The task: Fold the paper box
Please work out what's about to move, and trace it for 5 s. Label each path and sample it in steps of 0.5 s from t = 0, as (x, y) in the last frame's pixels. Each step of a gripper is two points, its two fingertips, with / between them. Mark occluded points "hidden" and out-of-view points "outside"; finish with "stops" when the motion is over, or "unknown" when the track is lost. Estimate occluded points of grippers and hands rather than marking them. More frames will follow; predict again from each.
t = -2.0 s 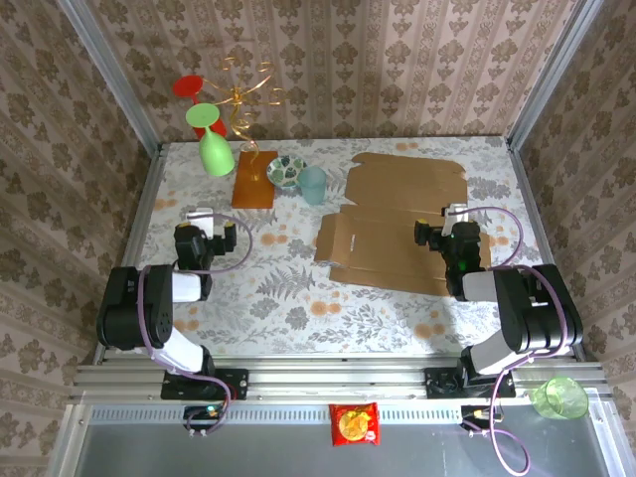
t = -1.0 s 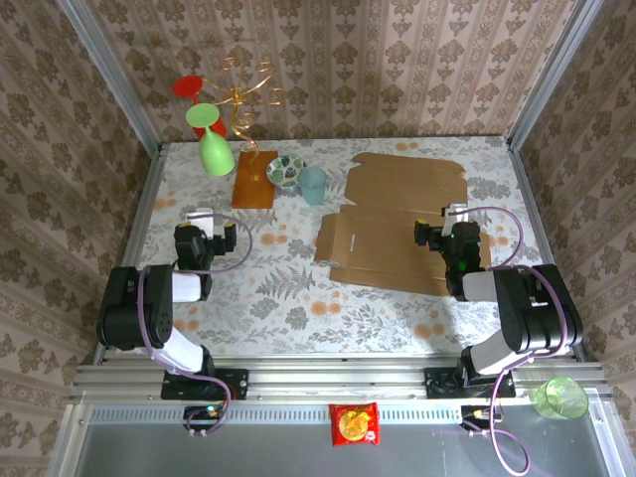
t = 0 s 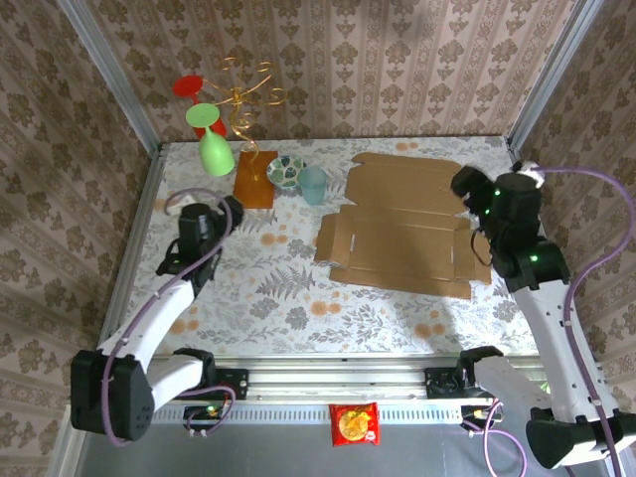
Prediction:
brown cardboard box: (402, 226) (402, 226) (402, 226) (405, 222) (409, 209) (409, 212) (396, 199) (449, 169) (427, 188) (413, 215) (413, 227)
robot's left gripper: (209, 222)/(231, 202) (296, 273)/(309, 262) (327, 266)/(336, 253) (331, 254)/(331, 254) (341, 230)/(341, 229) (342, 233)/(342, 232) (340, 232)/(341, 229) (295, 204)/(304, 193) (263, 203)/(273, 195) (279, 191)/(290, 184) (301, 214)/(303, 213)
robot's right gripper: (467, 172)/(491, 194) (412, 265)/(427, 282) (403, 269)/(414, 289) (404, 269)/(414, 289) (407, 274)/(412, 298) (412, 262)/(413, 284) (412, 241)/(412, 241) (447, 163)/(447, 163) (461, 110)/(461, 110) (415, 164)/(415, 164) (427, 167)/(427, 167)

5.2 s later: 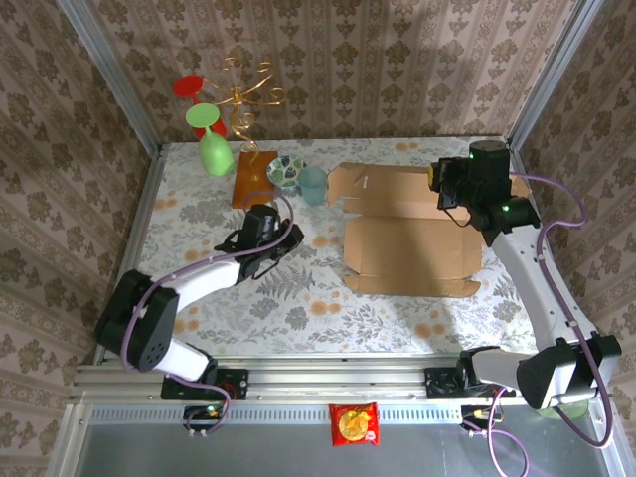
brown cardboard box: (415, 228) (415, 234) (410, 233) (408, 239) (406, 246) (406, 246) (407, 244) (412, 238) (414, 236) stops
robot's left gripper: (300, 233)/(300, 232) (325, 221)/(325, 221) (345, 206)/(345, 205) (339, 214)/(340, 213) (336, 222)/(339, 220) (337, 231)/(344, 228) (322, 236)/(333, 232) (291, 241)/(302, 236) (294, 216)/(301, 214) (317, 205)/(325, 206) (335, 212)/(342, 214)
robot's right gripper: (432, 170)/(431, 170) (435, 173)/(435, 174) (435, 173)/(435, 174) (431, 172)/(431, 172) (427, 178)/(427, 179) (421, 177)/(420, 177) (422, 177)/(422, 178) (415, 186)/(415, 186) (416, 184)/(416, 184) stops

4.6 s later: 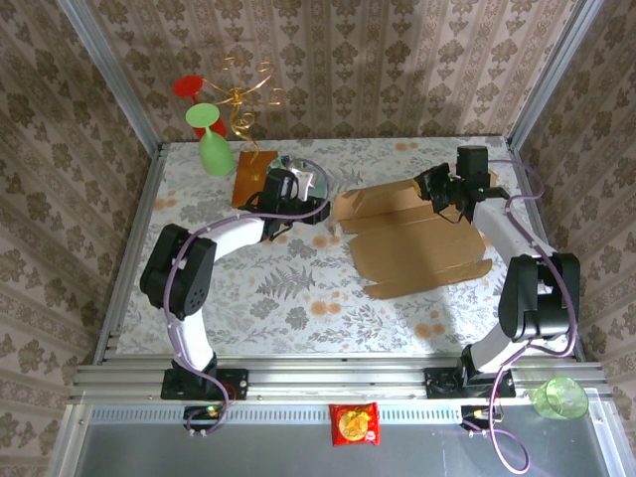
brown cardboard box: (416, 236) (418, 234) (418, 234) (418, 234) (418, 247) (419, 250) (421, 250) (421, 253) (420, 258) (419, 263) (416, 262)
robot's left gripper: (321, 205)/(329, 207) (337, 212)/(344, 215) (344, 217)/(351, 219) (374, 235)/(381, 237) (353, 226)/(364, 224) (347, 233)/(358, 230) (356, 233)/(362, 232) (362, 238)/(367, 238) (364, 240)/(373, 241) (362, 238)/(373, 238) (358, 238)/(371, 238)
robot's right gripper: (415, 183)/(415, 183) (413, 181)/(413, 181) (413, 179)/(413, 180) (414, 181)/(414, 181) (425, 191)/(425, 192) (434, 196)/(434, 196) (436, 186)/(436, 186) (434, 189)/(434, 189) (432, 185)/(432, 186) stops

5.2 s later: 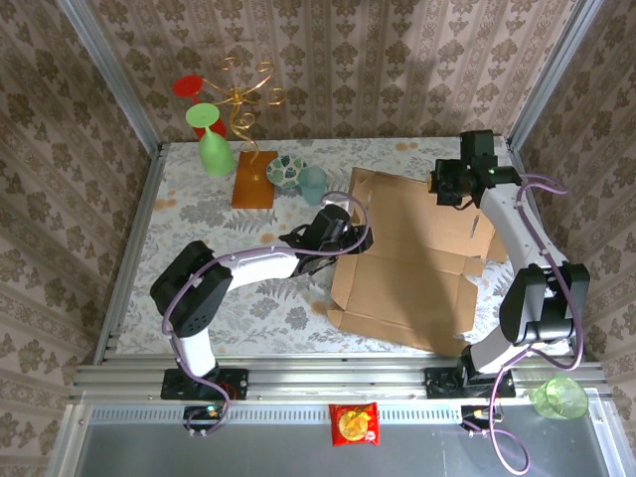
brown cardboard box: (415, 260) (413, 248) (417, 247) (419, 248) (418, 248) (420, 229) (423, 231) (425, 234) (435, 239) (435, 232) (433, 224)
robot's left gripper: (355, 235)/(369, 234) (358, 226)/(371, 225) (361, 233)/(374, 232) (363, 237)/(374, 236) (342, 229)/(355, 228) (300, 213)/(312, 210) (310, 214)/(318, 215) (335, 218)/(342, 224) (350, 221)/(354, 229) (360, 225)/(365, 234) (354, 219)/(362, 228)
robot's right gripper: (430, 183)/(430, 183) (430, 174)/(430, 175) (430, 173)/(430, 173) (428, 174)/(428, 175) (426, 176)/(426, 176) (421, 174)/(421, 174) (423, 189)/(423, 190) (414, 184)/(415, 185) (411, 182)/(411, 182) (410, 180)/(410, 180) (409, 174)/(409, 175)

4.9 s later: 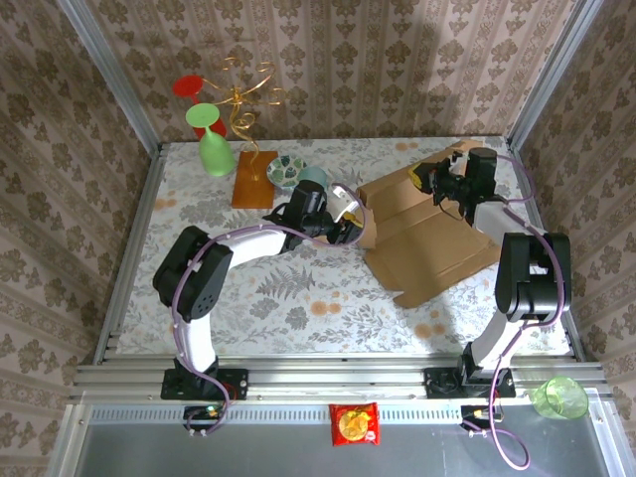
brown cardboard box: (433, 224) (432, 226) (430, 228) (425, 227) (420, 226) (394, 225) (369, 219) (367, 237) (368, 243) (369, 242) (370, 236)
robot's left gripper: (355, 219)/(362, 228) (356, 218)/(365, 227) (360, 218)/(370, 226) (357, 212)/(369, 216) (359, 206)/(360, 207) (356, 200)/(357, 201) (310, 186)/(311, 187) (311, 197)/(312, 197) (312, 200)/(314, 201) (313, 200)/(314, 201) (311, 195)/(312, 196)
robot's right gripper: (409, 171)/(409, 171) (408, 179)/(408, 180) (408, 180)/(408, 180) (409, 182)/(409, 182) (412, 181)/(412, 181) (408, 178)/(408, 194) (444, 155)/(450, 174) (440, 178)/(446, 188) (429, 175)/(437, 190) (429, 172)/(433, 182) (444, 204)/(451, 218)

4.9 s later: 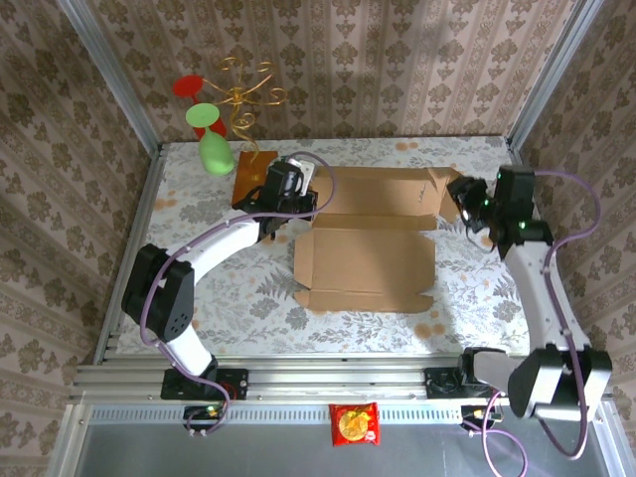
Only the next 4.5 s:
brown cardboard box: (370, 236) (372, 236) (372, 233) (372, 232) (369, 234) (367, 233) (369, 226) (372, 216) stops
robot's left gripper: (311, 196)/(312, 197) (312, 194)/(313, 195) (313, 191)/(314, 191) (314, 191)/(315, 191) (310, 192)/(311, 192) (312, 192)/(313, 193) (309, 188)/(310, 188) (306, 178)/(307, 179) (311, 183)/(312, 183) (312, 183)/(313, 183)
robot's right gripper: (449, 187)/(456, 201) (432, 218)/(441, 234) (428, 210)/(434, 221) (421, 206)/(425, 212) (409, 209)/(415, 217) (406, 206)/(414, 216) (419, 183)/(430, 194) (486, 147)/(490, 154) (453, 153)/(455, 160) (442, 148)/(443, 156)

